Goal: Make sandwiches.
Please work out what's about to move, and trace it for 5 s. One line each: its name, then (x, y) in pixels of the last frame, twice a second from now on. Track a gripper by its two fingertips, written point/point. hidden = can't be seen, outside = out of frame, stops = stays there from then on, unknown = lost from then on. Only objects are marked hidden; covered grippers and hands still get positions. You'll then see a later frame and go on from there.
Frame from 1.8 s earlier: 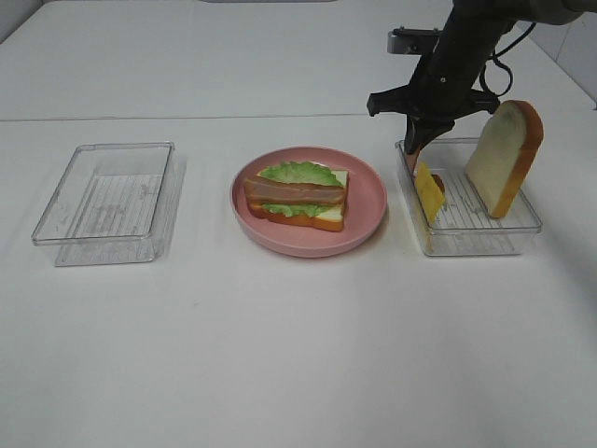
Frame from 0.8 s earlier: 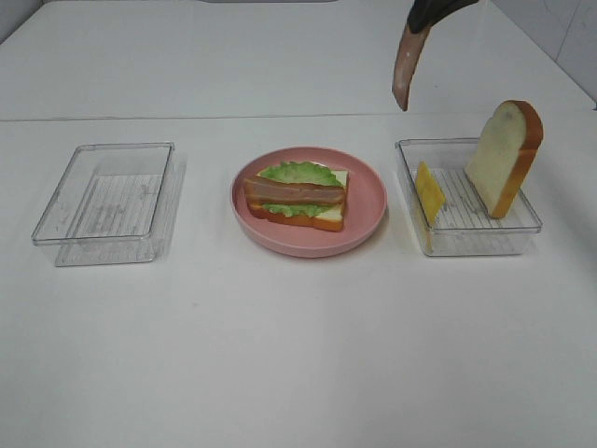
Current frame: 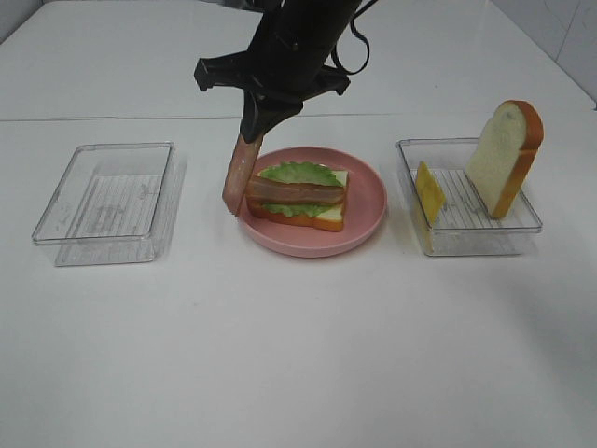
bacon strip: (241, 172) (263, 187) (274, 186) (282, 185) (290, 185) stops
black robot gripper: (247, 144)/(252, 141) (282, 167)/(287, 164) (295, 167)/(300, 164) (296, 164)/(324, 146) (294, 160)/(351, 127) (342, 122)/(419, 91) (399, 91)/(489, 68) (390, 185)/(473, 166) (386, 205)/(465, 197) (384, 213)/(456, 206) (409, 211)/(440, 203)

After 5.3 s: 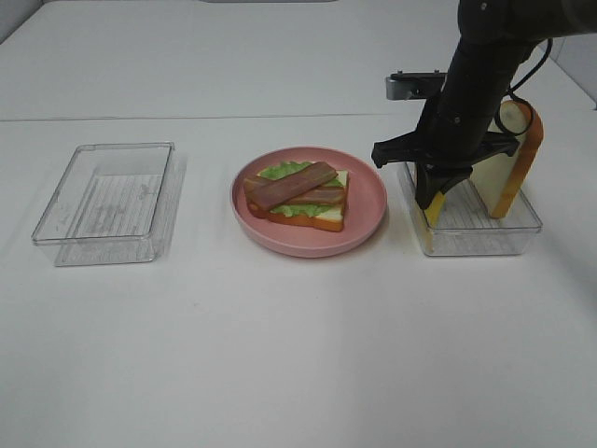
yellow cheese slice: (430, 194) (432, 158) (357, 115) (290, 131) (271, 174) (281, 178) (293, 184) (293, 189) stops
black robot gripper: (424, 209)/(432, 202) (431, 162)/(438, 156) (357, 119)/(364, 113) (287, 137)/(294, 130) (268, 177)/(274, 172) (289, 177)/(296, 172) (271, 187)/(326, 172) (296, 156)/(364, 128) (394, 77)/(476, 58) (454, 56)/(540, 49) (487, 77)/(570, 82)

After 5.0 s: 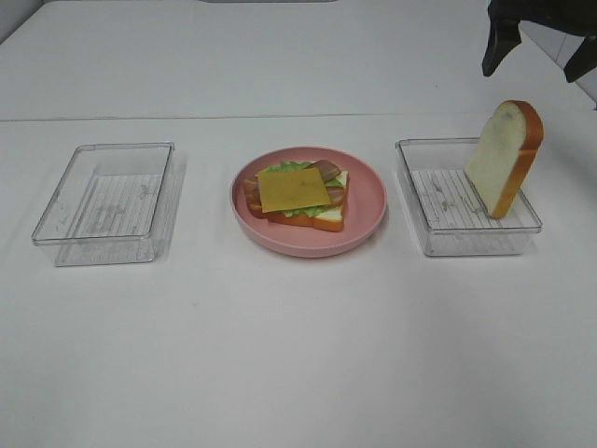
white bread slice: (505, 159) (505, 159) (506, 144) (508, 106) (449, 75) (348, 98) (297, 131) (286, 157) (285, 172) (295, 187) (297, 188)
black robot gripper: (487, 77)/(570, 82) (479, 127)/(546, 124) (488, 131)/(535, 119) (496, 91)/(535, 80) (441, 58)/(476, 50) (342, 80)/(376, 75) (292, 113)/(326, 108) (283, 139)/(317, 135) (283, 155)/(317, 151) (293, 163)/(349, 167) (327, 133)/(388, 126)

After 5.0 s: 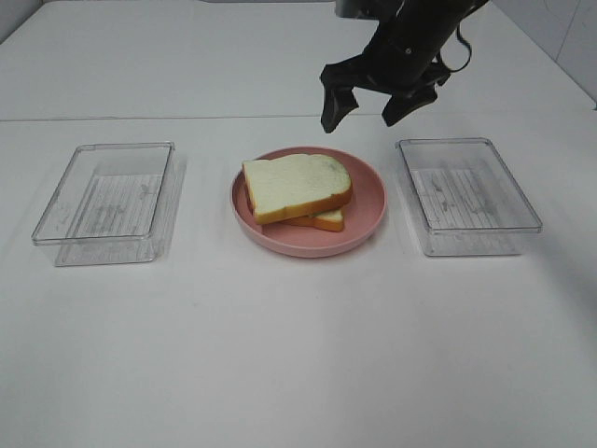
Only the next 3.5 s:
black robot gripper: (327, 133)/(388, 126) (385, 92)/(459, 77) (475, 169)/(526, 157) (568, 255)/(593, 246) outside outside outside outside

